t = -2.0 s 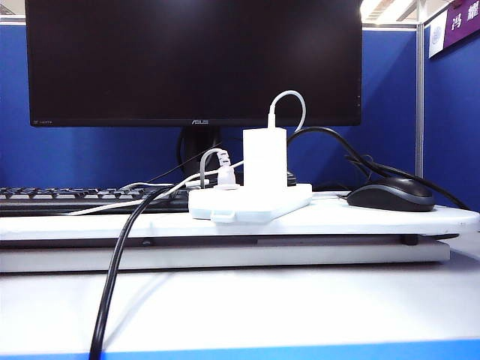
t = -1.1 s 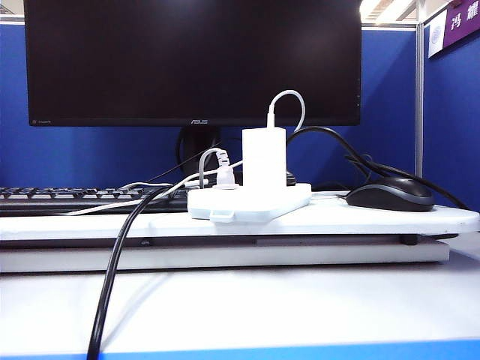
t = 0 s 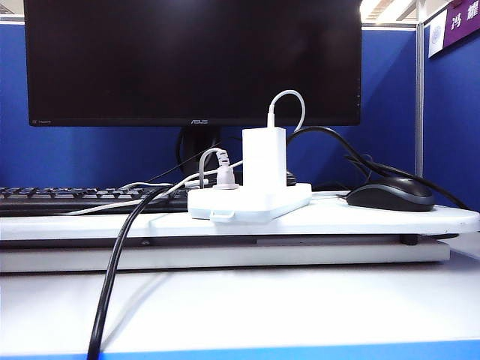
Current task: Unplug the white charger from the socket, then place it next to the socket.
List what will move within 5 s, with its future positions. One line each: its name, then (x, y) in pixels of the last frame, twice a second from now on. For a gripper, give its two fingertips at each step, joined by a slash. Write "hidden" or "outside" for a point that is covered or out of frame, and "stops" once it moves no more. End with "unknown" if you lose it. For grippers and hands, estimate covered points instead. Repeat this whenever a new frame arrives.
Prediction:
robot's left gripper: outside outside (224, 100)/(225, 99) (229, 102)/(230, 102) (226, 113)/(227, 113) (230, 135)/(230, 134) (238, 150)/(239, 150) (251, 167)/(252, 166) (248, 176)/(249, 175) (253, 183)/(254, 182) (247, 188)/(248, 187)
robot's right gripper: outside (299, 21)/(299, 21) (291, 78)/(297, 80) (267, 117)/(288, 123) (257, 138)/(277, 140) (251, 143)/(270, 144) (254, 150)/(265, 151) stops

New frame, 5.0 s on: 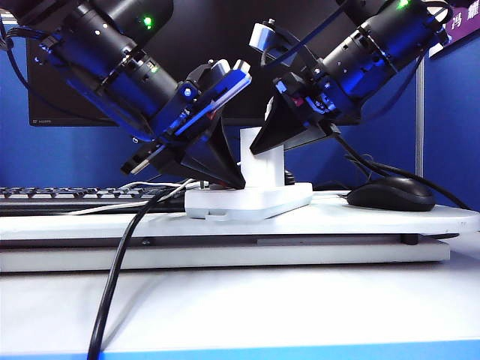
white charger: (263, 157) (269, 158) (269, 158) (269, 157) (268, 154) (266, 148) (261, 132) (258, 102) (289, 77) (310, 102) (323, 128)
robot's left gripper: (247, 188)/(248, 187) (259, 193)/(260, 193) (259, 193)/(260, 192) (261, 195)/(262, 194) (261, 194)/(263, 194) (262, 193)/(263, 193) (262, 195)/(263, 194) (263, 194)/(264, 193) (268, 150)/(269, 149) (261, 81)/(262, 80) (261, 77)/(262, 76)
robot's right gripper: (253, 147)/(265, 148) (254, 146)/(266, 148) (253, 145)/(265, 147) (253, 142)/(264, 144) (252, 139)/(264, 141) (249, 133)/(262, 135) (238, 83)/(250, 86) (248, 87)/(261, 88) (282, 65)/(297, 70) (298, 87)/(315, 95) (312, 114)/(330, 122)

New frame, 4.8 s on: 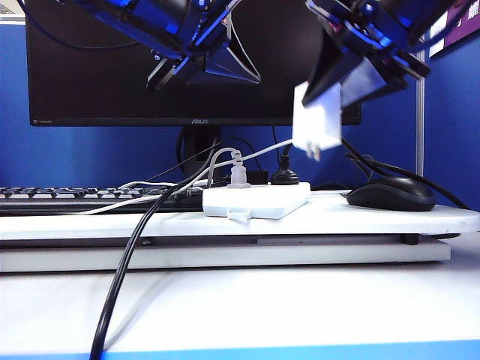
white charger: (317, 115) (337, 154) (321, 173) (318, 176) (320, 184) (326, 198) (339, 230) (361, 295) stops
robot's left gripper: (261, 77)/(262, 76) (261, 74)/(262, 73) (259, 61)/(260, 60) (259, 61)/(260, 60) (259, 61)/(260, 60) (260, 61)/(261, 60) (264, 15)/(265, 14) outside (256, 6)/(257, 5) (303, 84)/(304, 83) (348, 159)/(349, 158)
robot's right gripper: (305, 102)/(322, 110) (323, 142)/(342, 150) (306, 162)/(326, 174) (303, 164)/(325, 179) (294, 143)/(340, 172) (328, 124)/(348, 135) (331, 89)/(332, 89) (349, 80)/(349, 80) (374, 105)/(375, 106) (356, 95)/(356, 95) (379, 85)/(380, 85)

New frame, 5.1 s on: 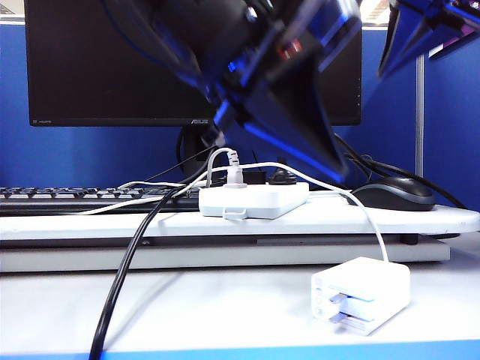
white charger: (361, 295) (361, 295) (361, 295) (361, 295) (377, 295) (378, 292) (380, 267) (362, 199) (317, 144) (316, 168) (323, 186)
robot's left gripper: (351, 170)/(353, 169) (334, 189)/(411, 149) (345, 250)/(436, 230) (354, 275)/(446, 263) (375, 284)/(421, 280) (377, 280)/(421, 277) (380, 263)/(423, 257) (358, 190)/(396, 181) (312, 137)/(341, 127) (312, 163)/(341, 153) (318, 179)/(347, 170)
robot's right gripper: (379, 78)/(379, 78) (366, 40)/(367, 40) (359, 30)/(359, 31) (358, 16)/(358, 16) (357, 14)/(358, 14) (357, 13)/(358, 14) (357, 13)/(358, 14) (357, 13)/(358, 14) (354, 11)/(355, 11) (353, 4)/(354, 5) (350, 3)/(350, 3)

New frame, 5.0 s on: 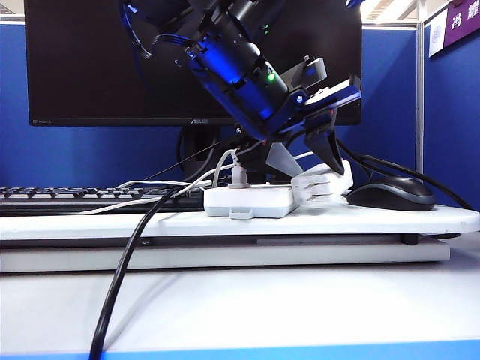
white charger: (322, 184) (335, 198) stops
robot's left gripper: (318, 179)/(347, 170) (314, 179)/(356, 165) (349, 52)/(350, 52) outside outside outside outside outside (125, 6)/(126, 5) (34, 107)/(35, 107) outside
robot's right gripper: (350, 3)/(351, 3) (350, 2)/(350, 3) outside outside outside outside outside stops

